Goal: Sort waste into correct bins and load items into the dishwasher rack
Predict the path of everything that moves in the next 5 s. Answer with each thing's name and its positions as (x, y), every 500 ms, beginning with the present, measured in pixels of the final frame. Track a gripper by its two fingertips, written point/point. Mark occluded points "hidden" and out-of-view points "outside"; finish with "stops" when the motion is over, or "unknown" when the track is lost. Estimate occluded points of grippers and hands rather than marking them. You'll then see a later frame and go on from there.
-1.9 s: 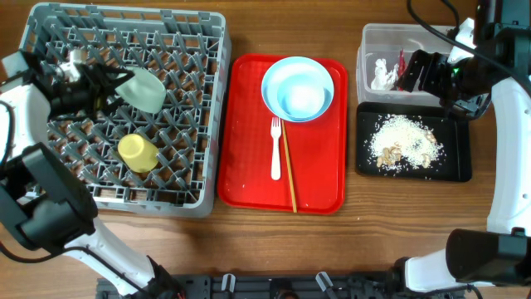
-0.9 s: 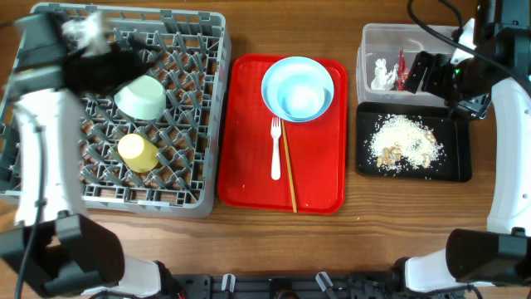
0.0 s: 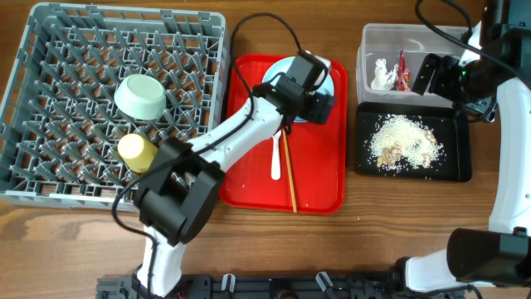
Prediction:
light blue bowl: (300, 95) (298, 95) (296, 95) (295, 96) (280, 95) (264, 68) (246, 48) (225, 49) (203, 50) (184, 54) (170, 61)
light blue plate: (298, 89) (296, 91) (295, 92) (293, 94) (285, 96) stops
robot's left gripper: (298, 94)/(326, 107) (290, 116)/(305, 123) (294, 116)/(302, 120) (295, 110)/(305, 116) (297, 114)/(299, 115) (304, 97)/(304, 97) (247, 42)/(247, 42) (194, 28)/(194, 28) (195, 36)/(195, 35) (187, 41)/(188, 37) (147, 57)/(147, 33)

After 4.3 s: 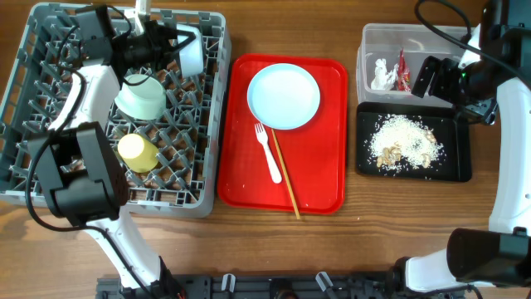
light blue bowl: (190, 51) (176, 58) (165, 64) stops
light blue plate: (284, 96) (284, 96) (284, 96) (284, 96) (284, 96) (284, 96) (284, 96) (283, 100) (281, 106) stops
robot's left gripper: (195, 38)/(195, 38) (161, 51)/(162, 37) (132, 55)/(132, 29) (169, 52)/(193, 32) (256, 79)/(295, 82) (288, 103)/(322, 114) (288, 106)/(320, 118) (278, 134)/(306, 137) (276, 167)/(313, 156) (282, 198)/(319, 183) (289, 198)/(315, 187)

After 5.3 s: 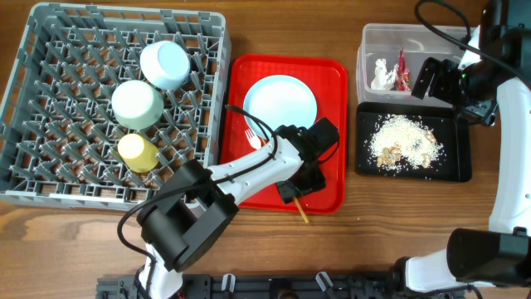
wooden chopstick: (285, 180) (285, 180) (285, 180) (286, 179) (284, 173) (265, 159) (199, 110) (177, 88) (197, 100) hidden hidden
robot's left gripper: (294, 199)/(314, 191) (292, 198)/(312, 190) (294, 200)/(300, 197) (297, 198)/(297, 198) (295, 191)/(295, 191) (275, 178)/(276, 178) (207, 131)/(207, 131) (181, 115)/(181, 115) (196, 123)/(199, 124) (186, 111)/(210, 116) (241, 129)/(266, 127)

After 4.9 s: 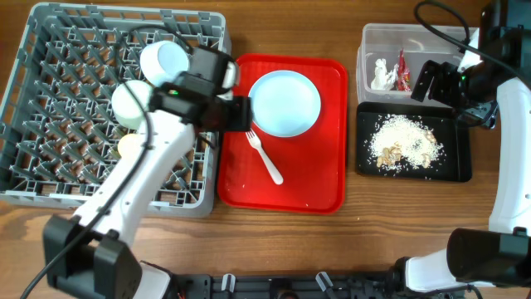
white plastic fork: (264, 156) (264, 156) (261, 157) (260, 157) (259, 158) (258, 158) (257, 152) (222, 126) (203, 110) (207, 112) (207, 112)
robot's left gripper: (228, 118)/(254, 118) (254, 157)/(277, 153) (251, 157)/(269, 152) (258, 155)/(261, 154) (259, 154)/(259, 154) (259, 154)/(259, 154) (259, 150)/(259, 150) (224, 112)/(224, 112) (198, 107)/(201, 107) (203, 102)/(224, 103) (279, 99)/(296, 106)

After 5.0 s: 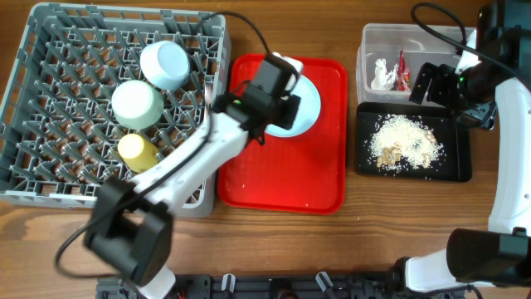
light blue plate: (284, 103) (275, 110) (266, 117) (263, 120) (261, 120) (259, 117) (260, 113) (257, 96) (241, 80) (225, 74) (209, 72)
robot's left gripper: (279, 99)/(296, 106) (283, 129)/(300, 141) (284, 145)/(291, 151) (288, 147)/(292, 151) (286, 145)/(286, 145) (284, 143)/(284, 143) (288, 135)/(288, 136) (289, 120)/(289, 120) (270, 98)/(270, 98) (260, 82)/(260, 82) (225, 64)/(225, 64)

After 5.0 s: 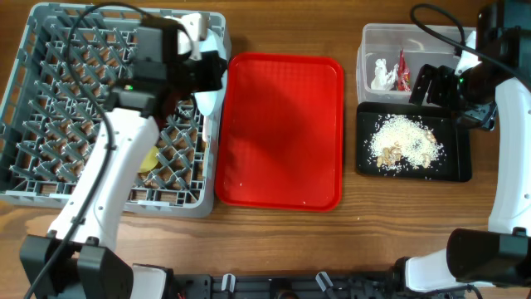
light blue plate: (209, 72) (198, 76) (201, 88) (203, 101) (206, 113) stops
robot's left gripper: (225, 64)/(225, 64) (203, 65)/(203, 65) (180, 94)/(191, 87) (152, 87)/(176, 80) (141, 145)/(181, 132) (132, 147)/(178, 142) (129, 163)/(177, 162) (130, 169)/(179, 168) stops
robot's right gripper: (412, 100)/(459, 117) (412, 100)/(459, 117) (412, 101)/(459, 118) (388, 50)/(432, 60) (392, 74)/(438, 83) (396, 95)/(443, 103) (404, 133)/(455, 138) (399, 135)/(449, 140) (407, 128)/(464, 124) (395, 144)/(450, 138) (388, 147)/(437, 146)

